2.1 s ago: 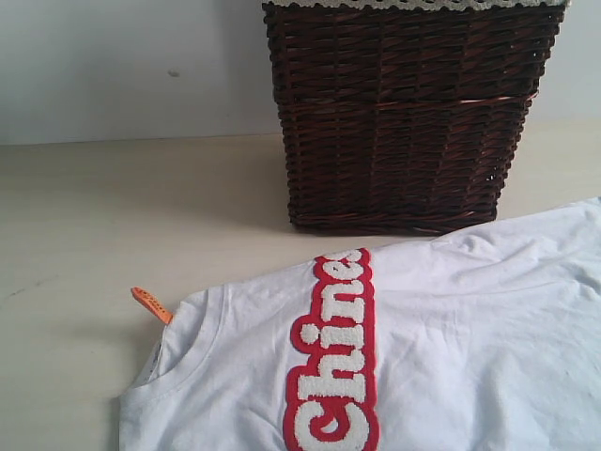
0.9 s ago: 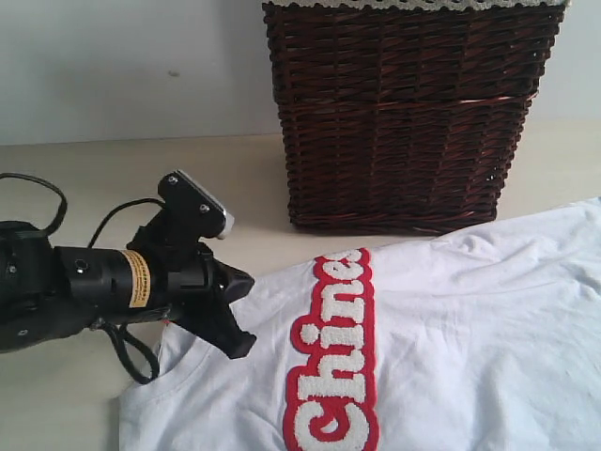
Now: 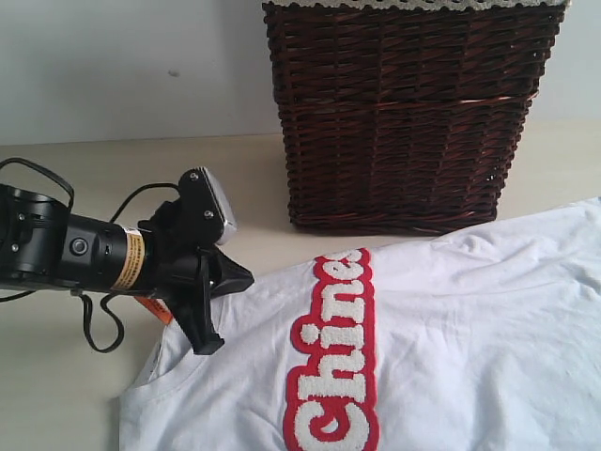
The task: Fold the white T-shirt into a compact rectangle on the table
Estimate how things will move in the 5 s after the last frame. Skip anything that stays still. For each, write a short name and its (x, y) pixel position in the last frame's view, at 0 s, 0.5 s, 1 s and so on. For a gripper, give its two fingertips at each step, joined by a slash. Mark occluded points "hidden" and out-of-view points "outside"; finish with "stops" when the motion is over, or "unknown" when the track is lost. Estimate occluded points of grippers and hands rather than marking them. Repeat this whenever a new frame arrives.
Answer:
white T-shirt with red lettering: (399, 352) (399, 352) (399, 352) (399, 352) (402, 351) (416, 352) (446, 367) (444, 367) (442, 360) stops
robot's left gripper: (251, 283)/(252, 284) (244, 260)/(253, 286) (234, 289)/(247, 331) (224, 283)/(238, 325) (239, 311)/(240, 315) (264, 295)/(264, 302) (250, 438)/outside (265, 444)/outside (246, 256)/(255, 301) (272, 359)/(271, 366) outside

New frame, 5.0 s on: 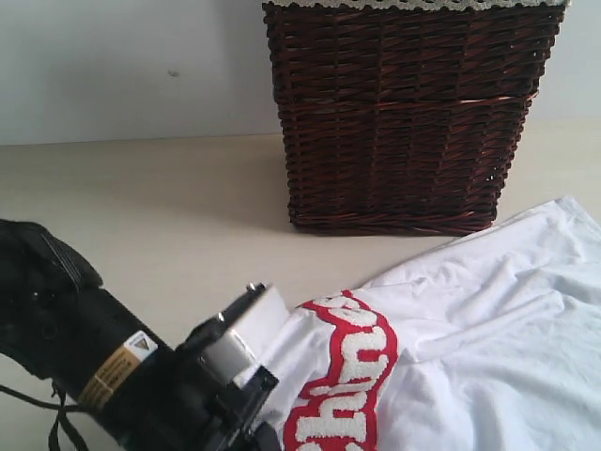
white T-shirt with red lettering: (441, 360) (439, 360) (442, 362) (443, 362) (443, 361) (465, 365) (465, 365) (465, 365) (463, 365) (460, 365) (457, 366)
robot's left gripper: outside (277, 304)/(278, 305) (352, 449)/outside (397, 446)/(397, 447) (298, 351)/(298, 352) outside (335, 276)/(335, 277) (276, 332)/(281, 365) (296, 364)/(294, 405) (292, 382)/(292, 383) (301, 277)/(301, 278)

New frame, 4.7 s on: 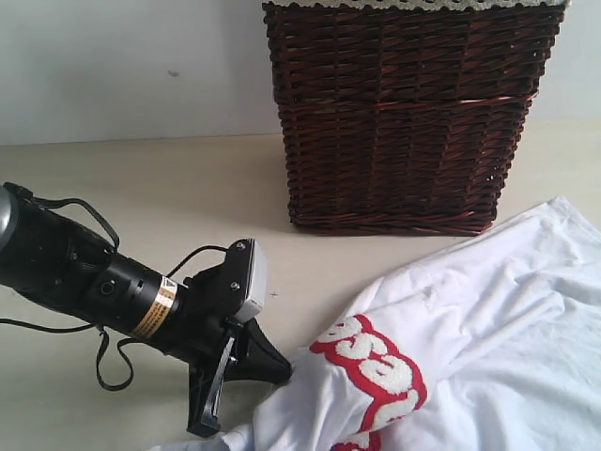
white T-shirt with red lettering: (458, 365) (456, 367) (454, 370) (455, 372) (458, 372) (462, 373) (463, 373) (463, 373) (463, 373) (441, 366) (396, 352)
robot's left gripper: (289, 375)/(289, 376) (300, 240)/(300, 241) (305, 322)/(305, 323) outside (276, 334)/(276, 365) (298, 347)/(294, 400) (298, 379)/(296, 409) (298, 385)/(298, 387) (320, 389)/(324, 432) (302, 371)/(303, 373) (231, 214)/(232, 215)

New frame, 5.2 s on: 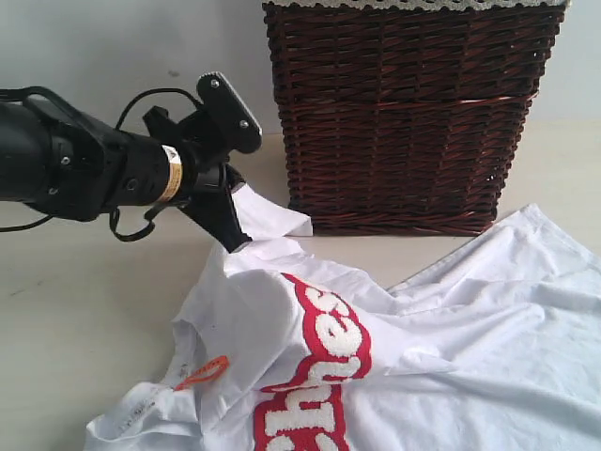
white T-shirt with red lettering: (374, 344) (357, 339) (347, 336) stops
robot's left gripper: (243, 182)/(244, 184) (163, 173)/(165, 174) (121, 138)/(169, 174) (236, 156)/(236, 157) (231, 185)/(231, 185) (207, 195)/(208, 196) (183, 190)/(184, 190) (172, 186)/(172, 187) (181, 373)/(181, 373) (151, 430)/(152, 431) (168, 415)/(169, 416)

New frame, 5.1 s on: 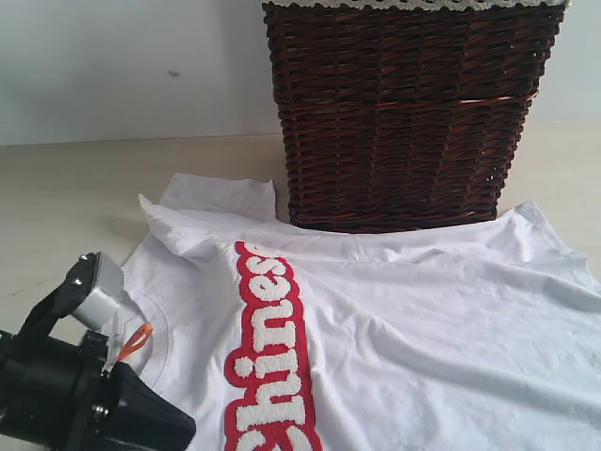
robot's left gripper: (189, 434)/(189, 435) (162, 405)/(162, 406) (93, 347)/(93, 347) (220, 428)/(220, 429) outside outside outside outside outside (159, 409)/(160, 410) (187, 368)/(187, 368)

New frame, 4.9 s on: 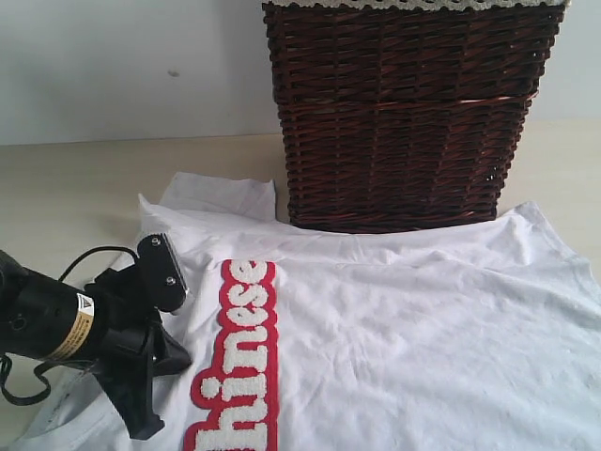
robot's left gripper: (188, 365)/(188, 366) outside (161, 345)/(161, 346) (102, 298)/(142, 374) (88, 338)/(106, 438) (84, 165)/(121, 177) outside outside (84, 234)/(106, 345) (84, 204)/(109, 342) (75, 272)/(120, 312)

